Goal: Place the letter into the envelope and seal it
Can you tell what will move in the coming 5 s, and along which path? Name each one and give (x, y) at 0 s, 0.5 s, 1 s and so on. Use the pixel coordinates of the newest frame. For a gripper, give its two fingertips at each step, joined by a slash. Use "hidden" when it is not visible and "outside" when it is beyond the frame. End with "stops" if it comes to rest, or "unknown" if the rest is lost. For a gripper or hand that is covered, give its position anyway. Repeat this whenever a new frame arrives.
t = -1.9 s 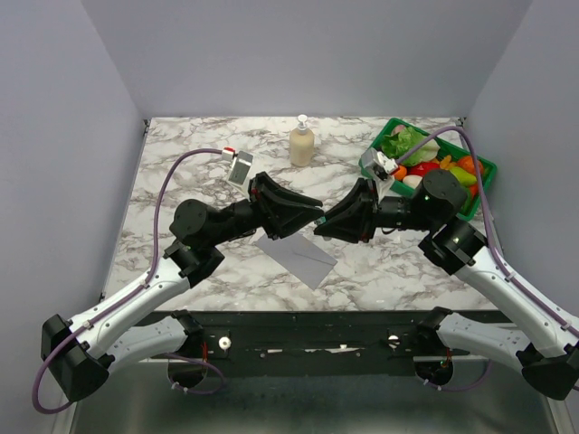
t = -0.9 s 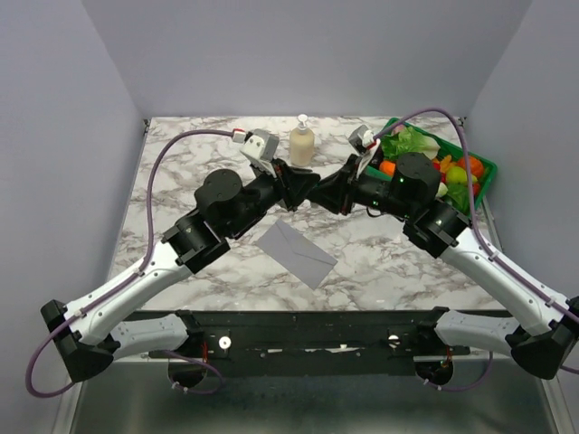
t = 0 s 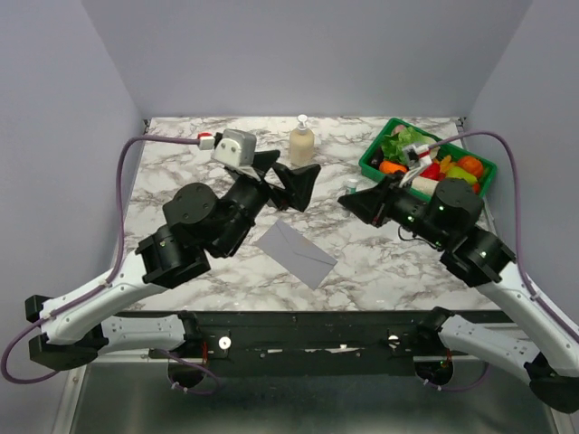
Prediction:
green and white glue stick: (348, 197) (380, 214) (382, 213) (362, 239) (350, 241) (358, 232) (369, 227) (375, 228) stops
robot's left gripper: (282, 152)/(319, 164) (273, 178)/(307, 189) (285, 186)/(317, 201) (320, 213)/(334, 249) (324, 216)/(336, 253) (309, 214)/(333, 234) (312, 267)/(312, 267) (311, 276)/(311, 276) (294, 278)/(294, 278) (287, 268)/(287, 268) (305, 266)/(305, 266)
robot's right gripper: (341, 197)/(345, 195) (372, 210)/(373, 211) (373, 210)/(375, 210) (353, 239)/(355, 234) (343, 244)/(345, 239) (349, 226)/(353, 225) (365, 225)/(369, 225) (368, 226)/(373, 226) stops

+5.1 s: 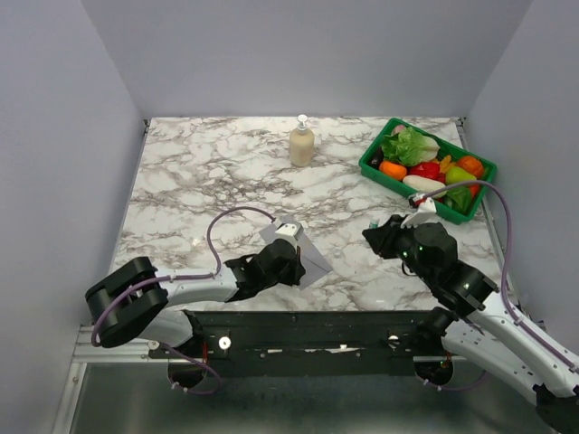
green and white glue stick: (372, 231) (372, 231) (372, 232) (364, 237) (352, 241) (347, 242) (345, 244) (345, 244) (344, 239) stops
robot's left gripper: (304, 270)/(304, 270) (290, 278)/(290, 278) (274, 269)/(274, 269) (291, 244)/(291, 244) (288, 244)/(298, 246) (287, 242)/(296, 244) stops
robot's right gripper: (366, 230)/(371, 230) (366, 231)/(371, 231) (366, 232)/(371, 232) (361, 237)/(366, 237) (346, 246)/(350, 246) (337, 238)/(340, 237) (337, 243)/(341, 243) (338, 243)/(342, 243) (341, 237)/(344, 237) (338, 236)/(342, 236) (336, 236)/(339, 237)

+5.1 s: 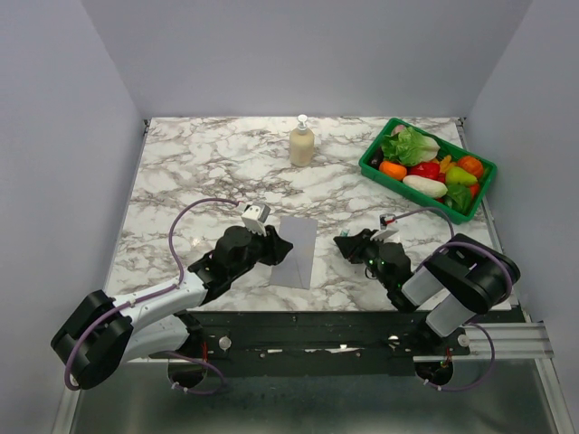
green and white glue stick: (343, 238) (342, 238) (341, 238) (339, 239) (334, 243) (328, 245) (325, 249) (331, 253) (329, 255) (327, 253) (321, 251)
robot's left gripper: (285, 242)/(292, 244) (285, 242)/(291, 244) (285, 242)/(291, 244) (286, 243)/(292, 244) (286, 244)/(292, 245) (286, 245)/(290, 246) (285, 246)/(289, 247) (285, 246)/(289, 247) (285, 246)/(289, 247) (285, 245)/(289, 246) (300, 229)/(304, 231)
robot's right gripper: (336, 237)/(340, 237) (336, 237)/(339, 237) (336, 236)/(339, 236) (332, 240)/(336, 239) (328, 243)/(332, 242) (322, 244)/(327, 243) (321, 251)/(325, 249) (328, 254)/(332, 253) (325, 258)/(329, 256) (323, 253)/(327, 251) (313, 238)/(316, 234)

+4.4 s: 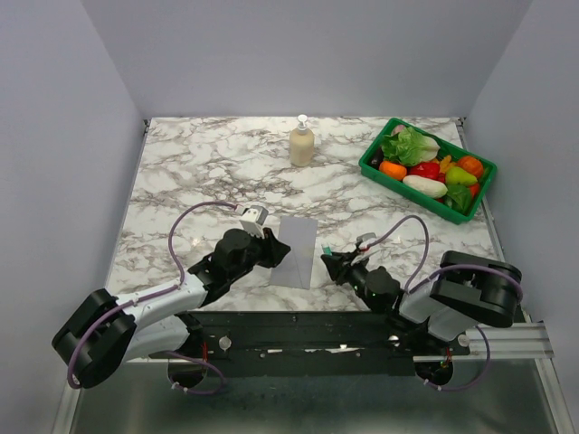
green and white glue stick: (327, 253) (322, 251) (316, 249) (314, 249) (312, 255) (323, 261) (342, 260) (345, 262) stops
robot's left gripper: (285, 245)/(289, 246) (296, 231)/(300, 233) (314, 231)/(317, 233) (315, 236)/(318, 238) (333, 234)/(336, 237) (302, 215)/(307, 217) (269, 217)/(277, 219) stops
robot's right gripper: (323, 254)/(327, 252) (314, 239)/(317, 236) (311, 252)/(314, 249) (309, 255)/(312, 252) (305, 259)/(308, 256) (313, 259)/(317, 256) (340, 257)/(344, 256) (339, 263)/(343, 263) stops

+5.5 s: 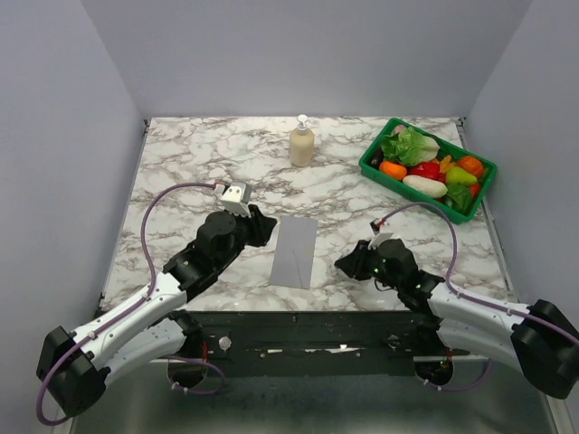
green and white glue stick: (342, 262) (341, 262) (341, 261) (341, 259) (342, 260) (342, 261) (343, 263) (340, 263) (337, 264) (335, 264) (330, 267)
robot's right gripper: (338, 261)/(342, 261) (337, 260)/(341, 260) (336, 259)/(340, 259) (337, 257)/(340, 257) (337, 259)/(341, 259) (336, 264)/(340, 263) (338, 262)/(342, 261) (340, 261)/(344, 260) (334, 263)/(338, 262) (331, 265)/(335, 263) (326, 267)/(331, 265)

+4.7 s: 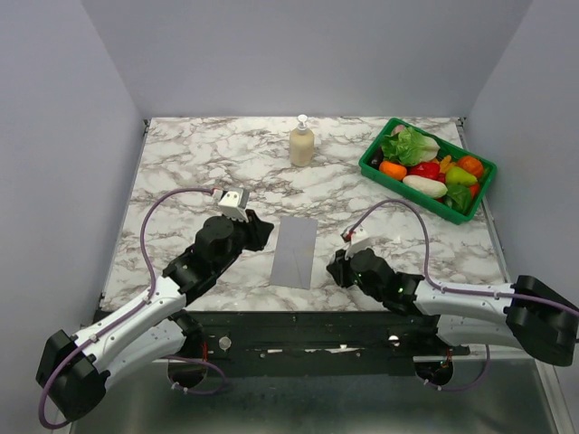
green and white glue stick: (333, 265) (328, 269) (330, 270) (329, 275) (328, 279) (333, 254) (336, 236) (339, 238) stops
robot's left gripper: (267, 223)/(272, 224) (265, 224)/(270, 225) (265, 225)/(270, 226) (265, 226)/(270, 226) (264, 228)/(269, 229) (260, 227)/(269, 228) (257, 225)/(270, 227) (255, 226)/(268, 228) (254, 228)/(267, 230) (253, 229)/(267, 231) (242, 220)/(269, 222)
robot's right gripper: (329, 266)/(333, 264) (324, 267)/(328, 265) (327, 268)/(332, 266) (330, 269)/(335, 267) (328, 271)/(334, 270) (328, 260)/(334, 259) (332, 231)/(336, 230) (338, 230)/(343, 229) (338, 240)/(342, 238) (330, 245)/(347, 238) (324, 216)/(351, 210)

